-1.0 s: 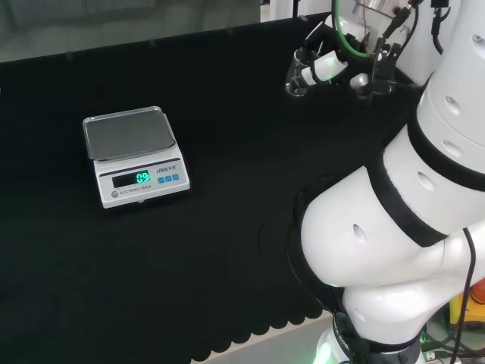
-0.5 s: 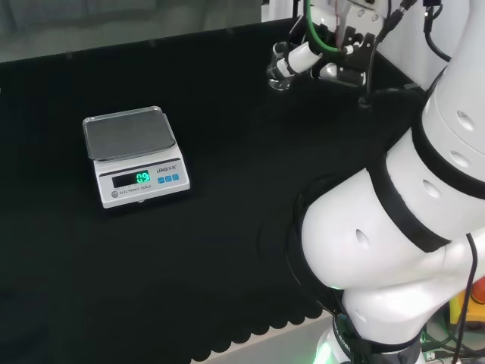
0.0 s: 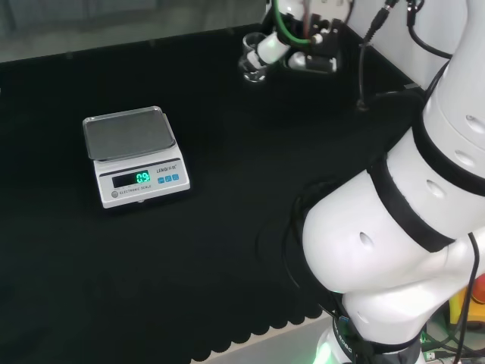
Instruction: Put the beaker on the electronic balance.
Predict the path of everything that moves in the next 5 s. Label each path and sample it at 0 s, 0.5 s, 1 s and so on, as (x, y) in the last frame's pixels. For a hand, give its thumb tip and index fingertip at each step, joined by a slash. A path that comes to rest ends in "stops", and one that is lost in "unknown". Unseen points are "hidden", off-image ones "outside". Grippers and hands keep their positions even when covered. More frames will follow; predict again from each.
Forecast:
clear glass beaker: (255, 58) (224, 55) (193, 52) (164, 52) (140, 65) (130, 85) (117, 95) (117, 103) (119, 110) (120, 116) (121, 121)
robot hand: (243, 67)/(261, 36) (214, 63)/(228, 35) (184, 60)/(195, 34) (154, 59)/(163, 35) (131, 70)/(139, 45) (121, 93)/(129, 65) (109, 104)/(116, 76) (109, 111)/(116, 83) (110, 119)/(118, 91) (112, 124)/(119, 96) (114, 129)/(119, 100)

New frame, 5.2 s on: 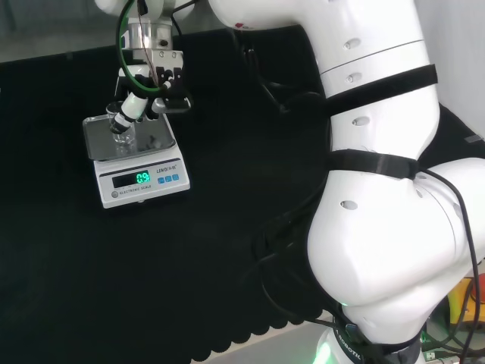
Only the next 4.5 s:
clear glass beaker: (121, 123) (121, 122) (120, 119) (121, 122) (122, 124) (119, 124) (110, 121) stops
robot hand: (114, 130)/(120, 102) (114, 130)/(120, 102) (114, 127)/(119, 99) (115, 130)/(119, 102) (115, 134)/(120, 105) (114, 134)/(117, 104) (108, 127)/(110, 96) (102, 111)/(110, 83) (131, 88)/(133, 56) (194, 39)/(191, 15)

